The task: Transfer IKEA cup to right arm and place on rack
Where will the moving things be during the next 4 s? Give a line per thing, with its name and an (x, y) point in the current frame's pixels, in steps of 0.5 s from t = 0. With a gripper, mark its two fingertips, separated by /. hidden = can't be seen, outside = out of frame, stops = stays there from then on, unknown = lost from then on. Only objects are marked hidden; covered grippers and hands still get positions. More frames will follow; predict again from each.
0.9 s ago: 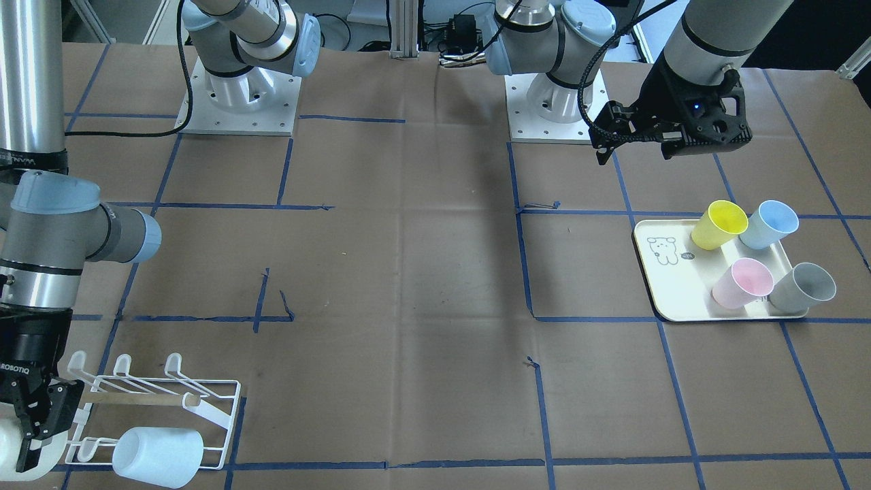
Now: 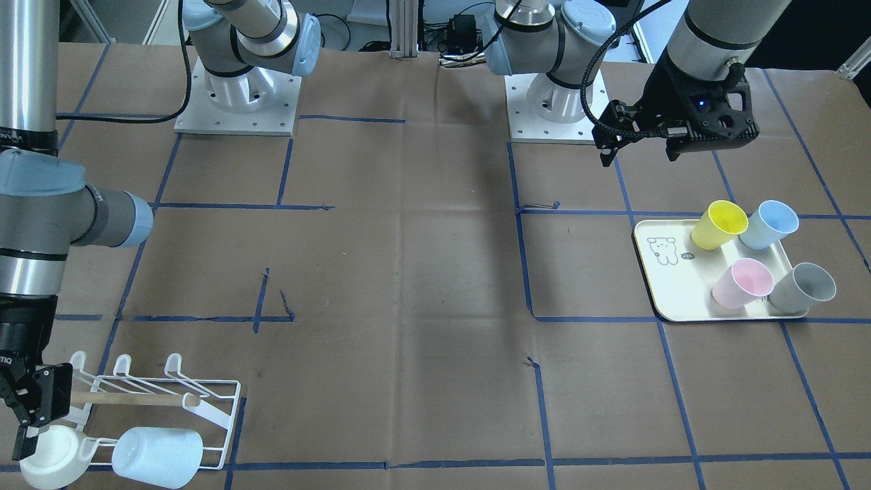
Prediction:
robot's left gripper: (666, 157)/(607, 162) (654, 173)/(594, 176) (634, 181)/(574, 184) (632, 182)/(571, 184) stops
robot's right gripper: (19, 458)/outside (67, 413)/outside (174, 377)/(99, 375) (253, 273)/(181, 271) (261, 184)/(192, 182) (261, 174)/(193, 172) stops

